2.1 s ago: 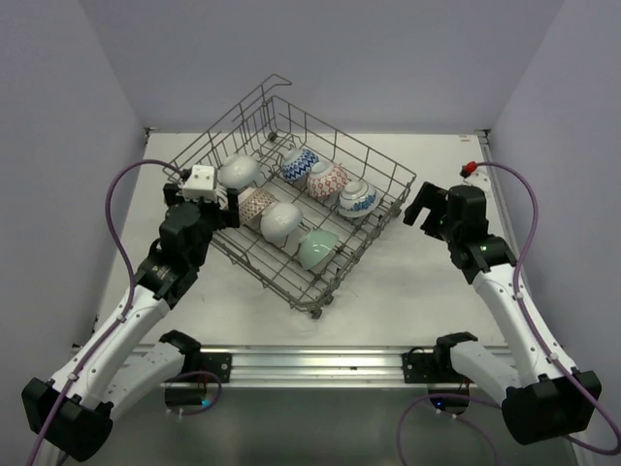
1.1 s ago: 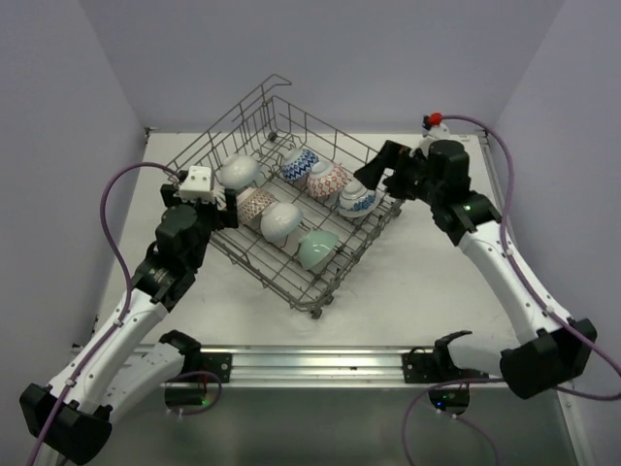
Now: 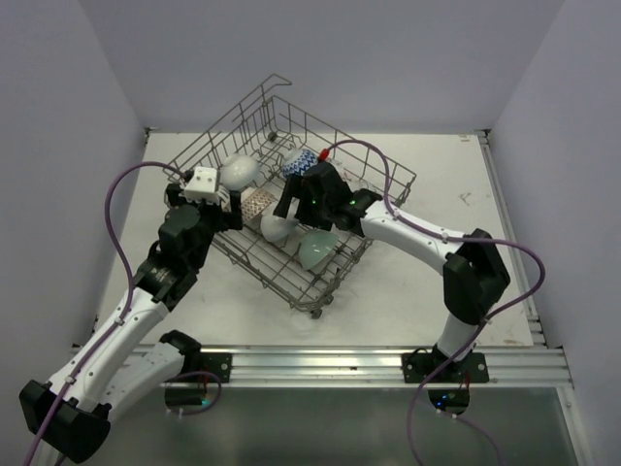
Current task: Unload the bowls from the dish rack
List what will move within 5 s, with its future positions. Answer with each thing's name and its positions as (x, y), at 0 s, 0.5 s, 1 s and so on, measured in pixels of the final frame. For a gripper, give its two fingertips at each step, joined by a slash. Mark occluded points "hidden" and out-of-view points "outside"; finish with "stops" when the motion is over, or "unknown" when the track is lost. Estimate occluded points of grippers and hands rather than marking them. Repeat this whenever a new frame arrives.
white bowl: (281, 222) (281, 222) (279, 222) (271, 221) (270, 221) (270, 220) (271, 219) (272, 217) (273, 207) (296, 206) (387, 174)
robot's left gripper: (199, 193)/(238, 197) (201, 193)/(240, 198) (204, 194)/(243, 200) (205, 195)/(244, 201) (207, 195)/(245, 202) stops
robot's right gripper: (275, 212)/(305, 221) (269, 211)/(299, 223) (274, 204)/(296, 220) (272, 212)/(284, 223) (269, 222)/(277, 230) (268, 218)/(275, 226) (268, 217)/(272, 222) (269, 219)/(271, 220) (267, 207)/(268, 207) (282, 202)/(283, 202) (383, 162)/(385, 163)

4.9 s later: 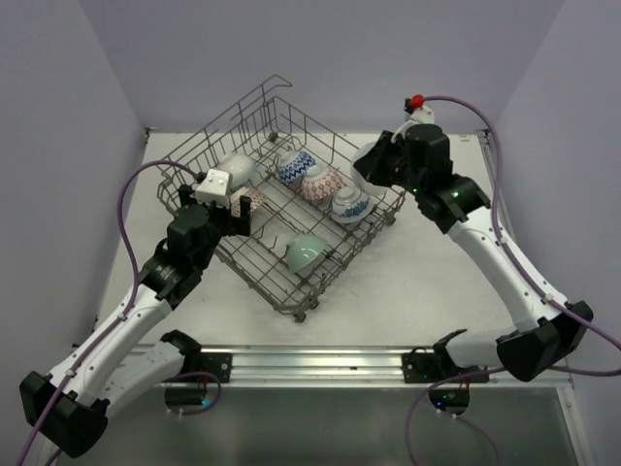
white bowl: (373, 169) (457, 200) (457, 204) (449, 186) (432, 177) stops
robot's left gripper: (210, 197)/(248, 204) (210, 197)/(249, 204) (212, 196)/(250, 205) (213, 195)/(251, 204) (213, 195)/(251, 204) (213, 195)/(251, 204) (222, 195)/(258, 206) (281, 208)/(306, 229) (295, 228)/(319, 251) (297, 232)/(321, 254) (296, 238)/(320, 260)
robot's right gripper: (358, 163)/(359, 163) (448, 189)/(450, 190) (442, 190)/(443, 191) (433, 171)/(434, 172) (413, 167)/(425, 174) (410, 164)/(430, 174) (393, 160)/(418, 168) (386, 214)/(413, 217) (384, 225)/(413, 227) stops

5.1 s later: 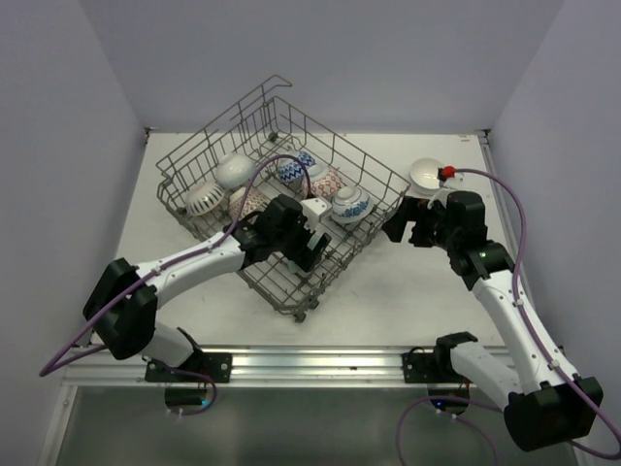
pale green bowl: (306, 252) (306, 252) (307, 251) (307, 243) (298, 223) (296, 215) (302, 221) (303, 227) stops
robot's left gripper: (296, 238)/(320, 259) (298, 240)/(319, 258) (301, 239)/(322, 258) (306, 230)/(329, 250) (291, 207)/(317, 222) (276, 205)/(292, 207) (287, 207)/(296, 209) (286, 219)/(294, 220) (287, 216)/(295, 216) (289, 216)/(299, 216) (288, 215)/(305, 214)
robot's right gripper: (384, 225)/(412, 228) (384, 225)/(412, 227) (384, 225)/(412, 227) (384, 225)/(412, 227) (378, 220)/(404, 221) (350, 210)/(367, 208) (317, 224)/(335, 222) (309, 212)/(314, 212) (309, 211)/(314, 210) (312, 218)/(317, 217) (316, 227)/(319, 227)

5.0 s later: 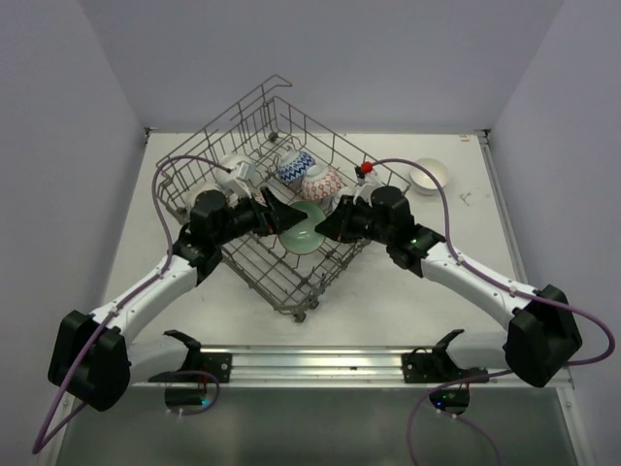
pale green bowl: (302, 228) (329, 201) (364, 168) (394, 166) (424, 163) (430, 167) (427, 171) (425, 173) stops
robot's left gripper: (288, 215)/(305, 214) (277, 200)/(300, 201) (219, 184)/(255, 188) (213, 200)/(250, 208) (212, 200)/(249, 208) (215, 200)/(252, 209) (216, 201)/(252, 210) (218, 203)/(254, 212) stops
robot's right gripper: (316, 227)/(319, 227) (324, 231)/(327, 231) (386, 167)/(389, 168) (447, 180)/(450, 182) (446, 173)/(448, 174) (440, 179)/(442, 181) (440, 176)/(444, 179) (434, 174)/(446, 184) (442, 180)/(443, 181) (437, 179)/(447, 188) (435, 158)/(454, 176)

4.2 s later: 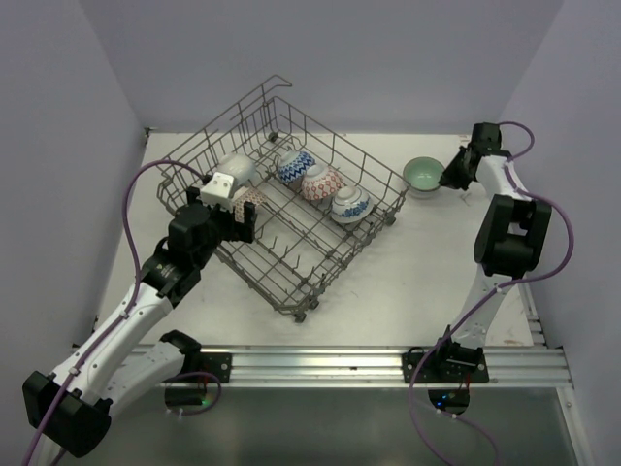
brown patterned bowl: (247, 204) hidden hidden hidden hidden hidden hidden hidden hidden (261, 191) hidden
robot's left gripper: (220, 203)/(256, 213) (220, 204)/(256, 214) (228, 199)/(263, 211) (233, 192)/(263, 210) (234, 188)/(260, 209) (234, 193)/(259, 214) (236, 194)/(256, 210) (241, 185)/(250, 193) (236, 179)/(241, 182) (239, 161)/(239, 161) (237, 189)/(259, 198)
robot's right gripper: (441, 183)/(442, 184) (434, 174)/(451, 188) (426, 172)/(444, 188) (401, 189)/(417, 199) (399, 186)/(415, 196) (399, 185)/(415, 194) (399, 187)/(414, 196) (399, 188)/(414, 197) (399, 191)/(415, 201) (391, 184)/(410, 192) (338, 191)/(358, 192)

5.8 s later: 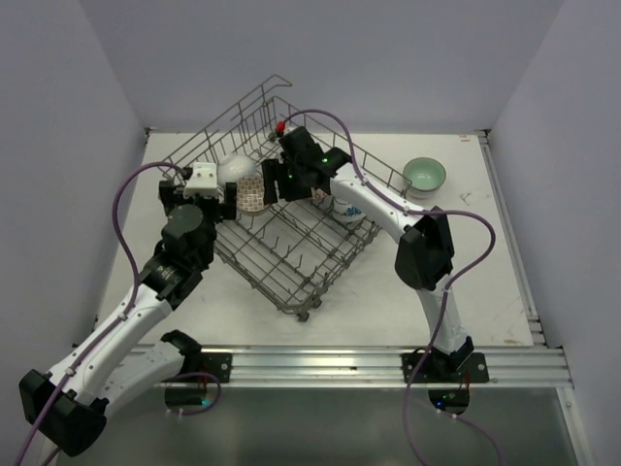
brown patterned bowl: (252, 194) (252, 194) (283, 174) (334, 141) (384, 134) (424, 157) (425, 166) (425, 170) stops
robot's left gripper: (182, 184)/(223, 185) (183, 184)/(219, 185) (177, 185)/(219, 185) (178, 188)/(219, 187) (182, 188)/(223, 189) (187, 189)/(227, 191) (190, 189)/(230, 191) (192, 189)/(233, 192) (194, 188)/(234, 192) (214, 178)/(252, 189) (225, 142)/(258, 157)
robot's right gripper: (266, 202)/(287, 198) (266, 199)/(279, 197) (270, 196)/(272, 196) (292, 180)/(294, 180) (422, 134)/(424, 135) (440, 168)/(442, 169) (444, 175)/(445, 176) (438, 176)/(444, 179) (433, 166)/(450, 177) (421, 165)/(442, 178) (397, 188)/(416, 199)

